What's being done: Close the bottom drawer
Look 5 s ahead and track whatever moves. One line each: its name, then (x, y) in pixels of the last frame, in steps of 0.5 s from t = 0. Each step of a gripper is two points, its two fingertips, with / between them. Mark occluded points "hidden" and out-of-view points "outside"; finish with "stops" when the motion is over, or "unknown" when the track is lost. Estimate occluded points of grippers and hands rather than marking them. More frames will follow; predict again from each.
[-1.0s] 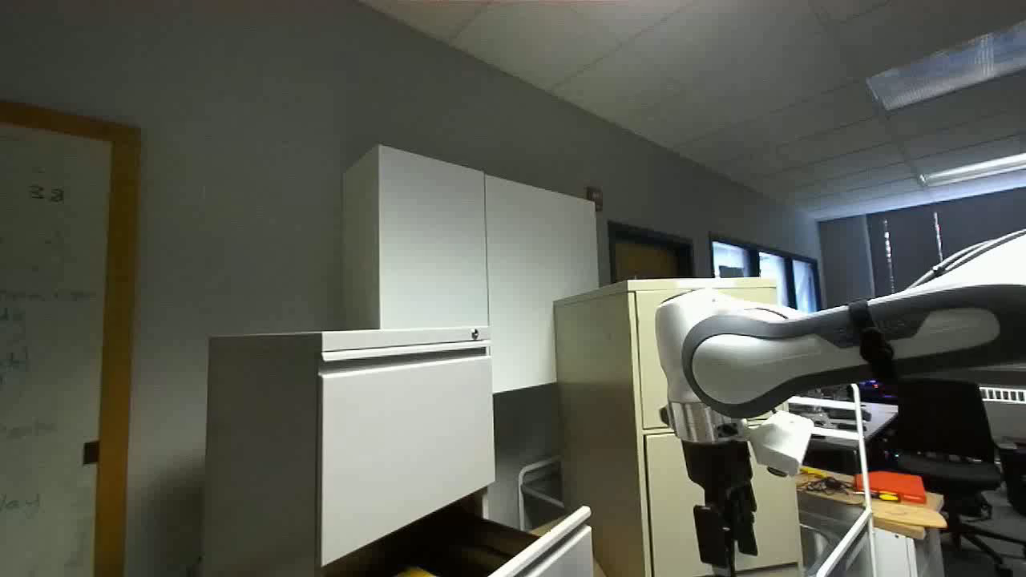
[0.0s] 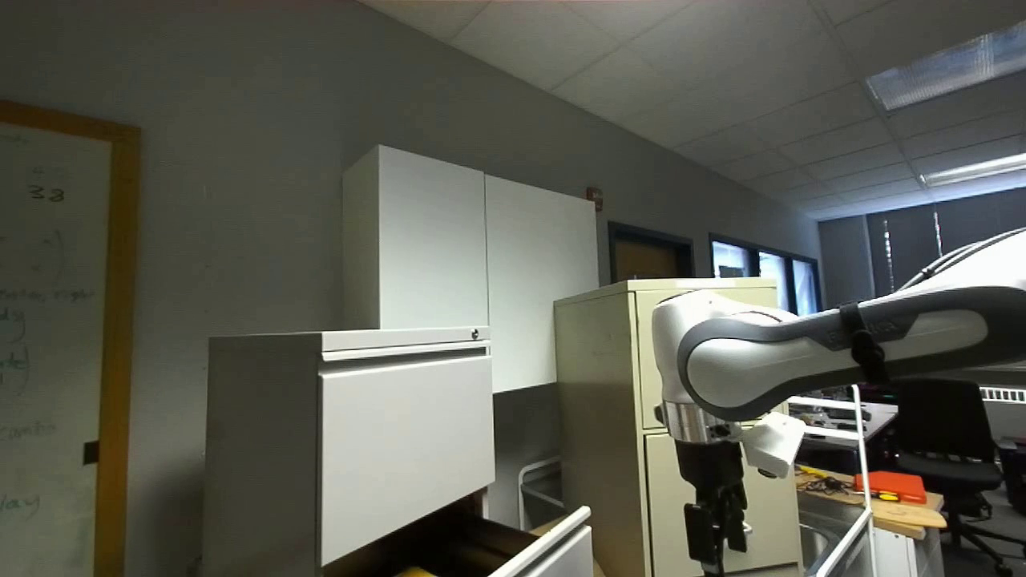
light gray cabinet drawer: (510, 555) (510, 555) (510, 555) (510, 555) (506, 554) (492, 553) (475, 551) stops
gripper: (739, 549)/outside (675, 544)/(660, 573) (598, 539)/(594, 545) (578, 566)/(578, 567) (549, 560)/(549, 560) (525, 551)/(524, 551) (499, 522)/(498, 522) (490, 447)/(489, 447) (533, 484)/(533, 484) (562, 506)/(562, 506) (535, 501)/(534, 500)

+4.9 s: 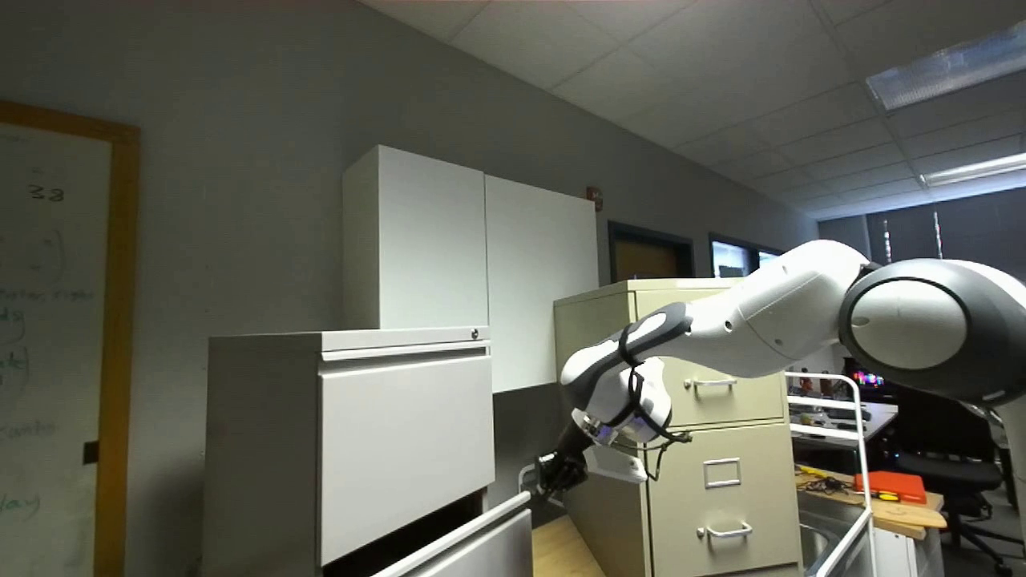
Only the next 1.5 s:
gripper: (538, 502)/(538, 502) (526, 507)/(525, 507) (520, 517)/(519, 517) (501, 510)/(501, 510)

